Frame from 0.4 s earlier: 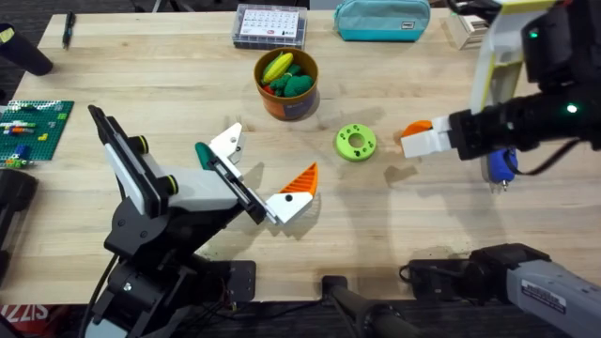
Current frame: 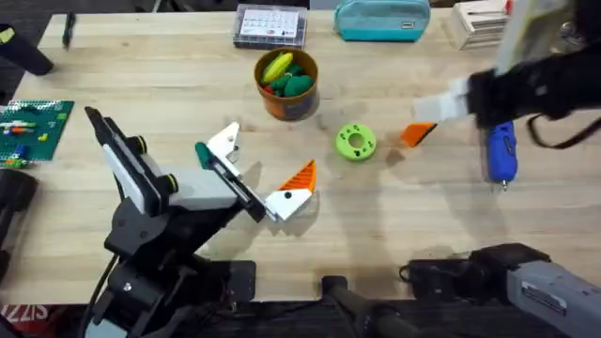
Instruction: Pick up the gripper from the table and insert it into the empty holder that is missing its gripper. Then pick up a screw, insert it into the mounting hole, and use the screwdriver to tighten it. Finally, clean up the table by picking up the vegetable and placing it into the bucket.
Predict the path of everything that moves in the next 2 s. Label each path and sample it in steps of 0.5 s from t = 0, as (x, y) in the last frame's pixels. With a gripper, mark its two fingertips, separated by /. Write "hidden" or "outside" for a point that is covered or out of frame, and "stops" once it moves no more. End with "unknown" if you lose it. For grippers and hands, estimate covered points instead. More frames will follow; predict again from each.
right gripper: (413, 112)/(418, 109) (409, 129)/(412, 126) (402, 136)/(406, 137) (401, 138)/(405, 140) (403, 141)/(407, 142)

